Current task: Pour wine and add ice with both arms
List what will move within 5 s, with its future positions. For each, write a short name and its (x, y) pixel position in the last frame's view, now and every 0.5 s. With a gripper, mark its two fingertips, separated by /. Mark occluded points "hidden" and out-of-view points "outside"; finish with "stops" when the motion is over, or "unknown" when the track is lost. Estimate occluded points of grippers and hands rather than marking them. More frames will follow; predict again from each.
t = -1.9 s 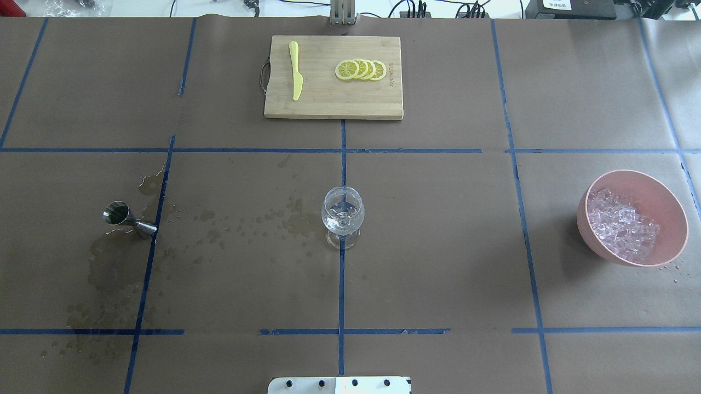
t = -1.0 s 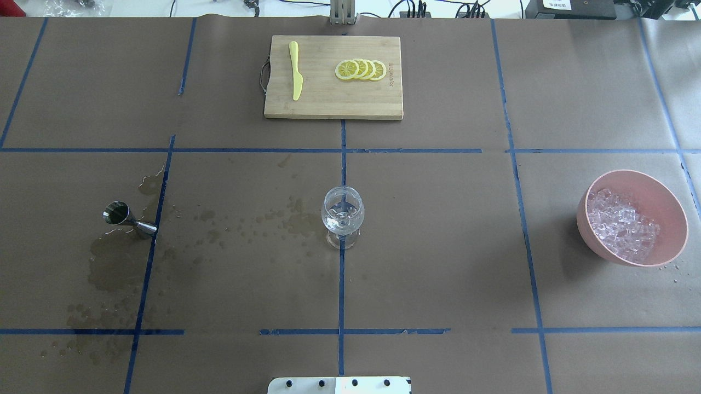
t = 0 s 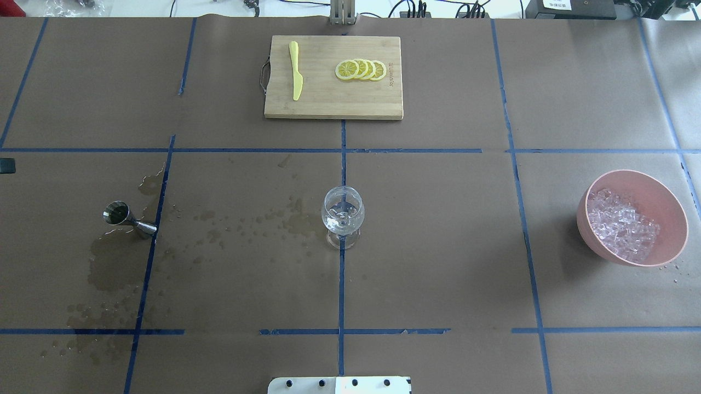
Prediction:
robot's left gripper: outside/(13, 165) (0, 181)/(48, 188) (52, 225)/(97, 221) (69, 251)/(113, 244) (86, 245)/(128, 240) (111, 238)/(153, 235) (116, 234)/(157, 232) (115, 231)/(155, 228) (120, 224)/(158, 221) (119, 215)/(152, 211) (120, 210)/(147, 207)
robot's right gripper: outside outside outside outside outside outside outside outside outside (691, 115)/outside (687, 115)/outside

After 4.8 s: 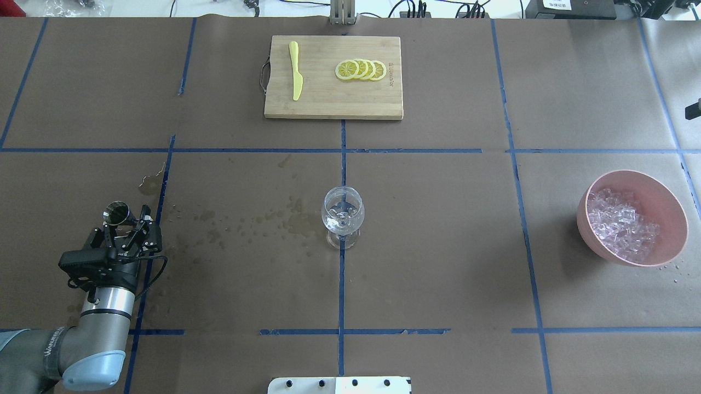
steel jigger: (129, 219) (129, 220) (130, 216) (131, 205) (132, 194) (136, 183) (142, 170) (163, 150) (212, 145) (258, 147) (280, 161)
robot's left gripper: (119, 210)/(147, 207) (121, 210)/(146, 207) (131, 207)/(142, 206) (136, 200)/(145, 199) (143, 186)/(152, 185) (144, 171)/(154, 171) (150, 158)/(161, 160) (170, 140)/(182, 142) (222, 136)/(234, 140) (270, 141)/(282, 145) (288, 161)/(299, 165)
robot's right gripper: (687, 115)/outside (686, 115)/outside (686, 115)/outside (686, 115)/outside (686, 115)/outside (655, 125)/(699, 137) (621, 145)/(667, 155) (632, 172)/(679, 182) (628, 181)/(674, 190) stops

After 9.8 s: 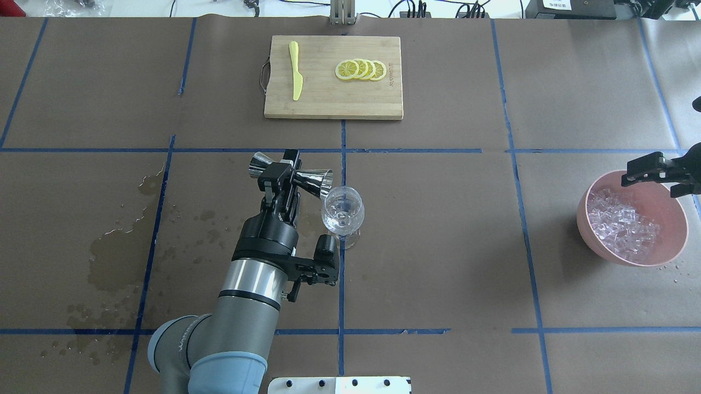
steel jigger: (292, 175) (291, 172) (290, 169) (285, 167) (267, 170) (249, 173) (225, 171) (175, 178) (151, 172) (141, 169) (139, 167)
robot's left gripper: (294, 151)/(296, 158) (289, 153)/(295, 160) (286, 153)/(295, 159) (279, 149)/(290, 155) (268, 151)/(279, 156) (254, 156)/(265, 162) (236, 155)/(248, 160) (187, 161)/(199, 166) (166, 153)/(178, 159) (154, 151)/(166, 157) (153, 150)/(165, 156)
robot's right gripper: (624, 182)/(670, 192) (624, 182)/(670, 191) (624, 182)/(669, 191) (623, 182)/(669, 191) (623, 182)/(669, 191) (623, 182)/(669, 192) (623, 183)/(668, 192) (622, 183)/(668, 193) (619, 188)/(665, 196) (612, 193)/(656, 200) (605, 199)/(647, 208)

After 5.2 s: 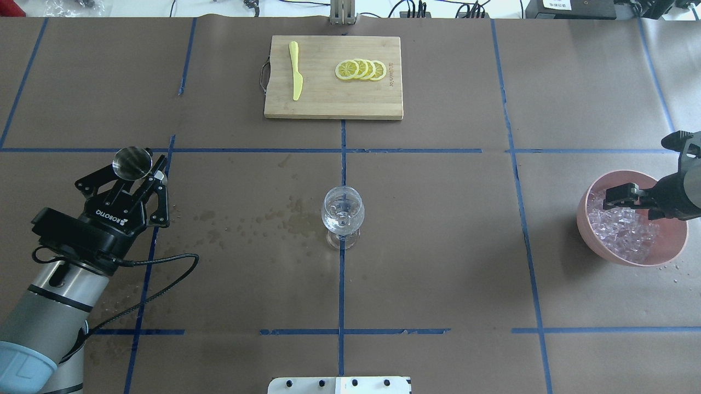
steel jigger: (139, 167) (139, 167) (140, 168) (140, 169) (137, 169) (127, 172) (112, 178) (112, 186) (111, 192) (104, 198) (106, 207)
clear ice cube: (624, 220) (624, 220) (624, 220) (626, 219) (628, 218) (627, 218) (627, 217) (626, 216) (633, 202) (646, 176) (651, 161)
robot's left gripper: (153, 150)/(165, 156) (153, 151)/(165, 156) (153, 151)/(165, 157) (154, 152)/(166, 157) (152, 152)/(164, 157) (147, 155)/(158, 160) (130, 164)/(140, 167) (128, 173)/(138, 175) (127, 182)/(137, 184) (115, 184)/(124, 185) (117, 194)/(126, 195)
robot's right gripper: (606, 205)/(648, 214) (609, 211)/(646, 220) (613, 214)/(635, 219) (618, 215)/(630, 217) (620, 213)/(632, 215) (619, 212)/(631, 215) (618, 212)/(630, 214) (617, 211)/(629, 214) (618, 203)/(630, 205) (636, 173)/(648, 177) (643, 152)/(654, 156)

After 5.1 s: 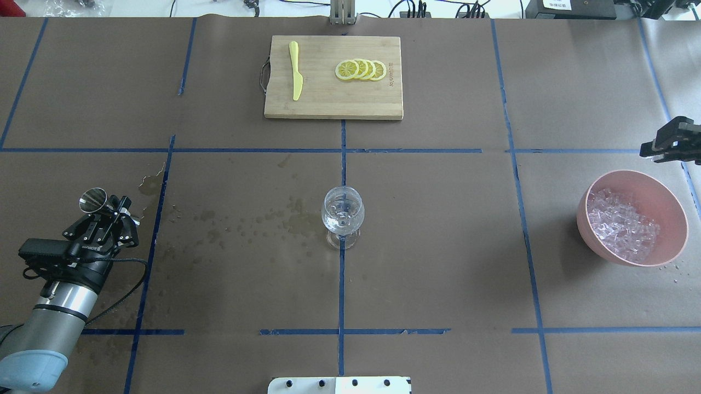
steel jigger: (107, 209) (109, 214) (110, 216) (114, 218) (118, 220) stops
clear ice cube: (651, 159) (650, 159) (647, 156) (647, 156) (647, 156) (643, 154) (634, 151) (626, 148) (584, 147) (535, 146) (448, 166)
robot's left gripper: (119, 197)/(128, 198) (121, 203)/(130, 204) (121, 206)/(130, 206) (124, 208)/(133, 209) (123, 209)/(136, 210) (121, 210)/(140, 211) (117, 218)/(156, 223) (105, 222)/(145, 229) (94, 232)/(134, 242) (91, 248)/(130, 261) (90, 272)/(128, 288)
robot's right gripper: (642, 151)/(654, 155) (642, 151)/(653, 155) (640, 149)/(651, 154) (639, 149)/(651, 153) (639, 149)/(650, 153) (635, 147)/(646, 152) (626, 145)/(637, 149) (619, 141)/(630, 145) (596, 134)/(607, 139) (528, 138)/(538, 143) (432, 158)/(445, 164)

